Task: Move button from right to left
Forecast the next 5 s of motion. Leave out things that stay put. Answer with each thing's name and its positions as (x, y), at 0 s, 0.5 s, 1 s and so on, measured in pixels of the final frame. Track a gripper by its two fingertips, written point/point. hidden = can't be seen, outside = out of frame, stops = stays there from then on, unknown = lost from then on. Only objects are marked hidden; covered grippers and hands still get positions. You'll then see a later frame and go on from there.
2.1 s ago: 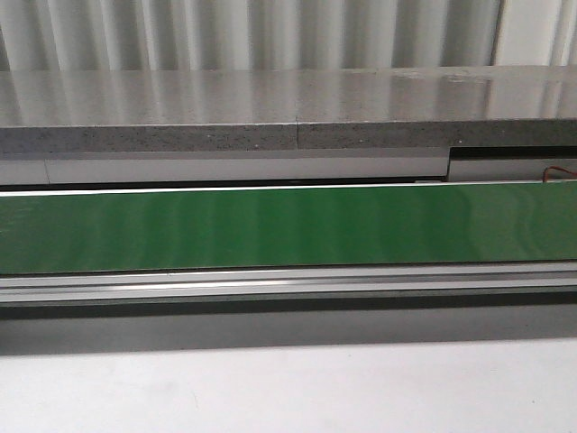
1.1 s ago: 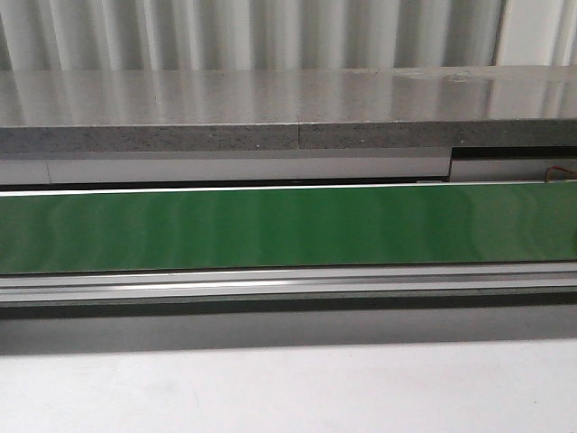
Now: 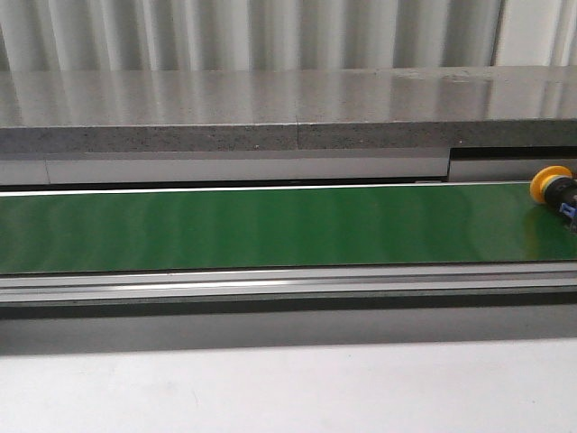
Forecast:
yellow push button switch: (561, 196) (545, 203) (518, 205) (481, 206) (446, 207) (413, 208) (381, 209) (348, 210) (316, 211) (282, 211) (245, 205)
robot's left gripper: outside outside outside outside outside outside outside outside (32, 153)/(104, 126) (206, 195)/(279, 170) (232, 255)/(304, 236)

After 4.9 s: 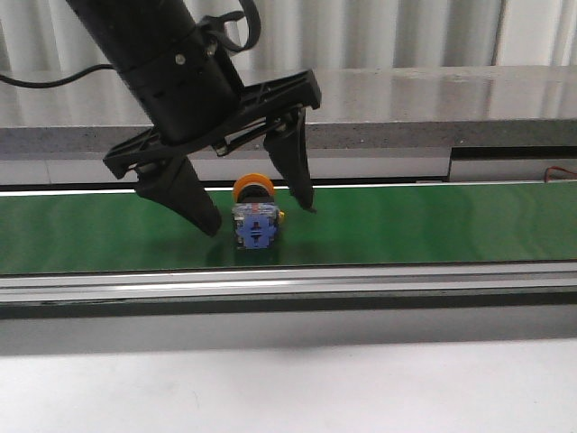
yellow push button switch: (256, 212) (202, 178) (149, 144) (41, 122) hidden hidden hidden hidden hidden hidden hidden
robot's left gripper: (235, 246)/(307, 226) (245, 253)/(284, 244) (190, 195)/(228, 186) outside/(12, 151) outside outside outside outside outside outside outside

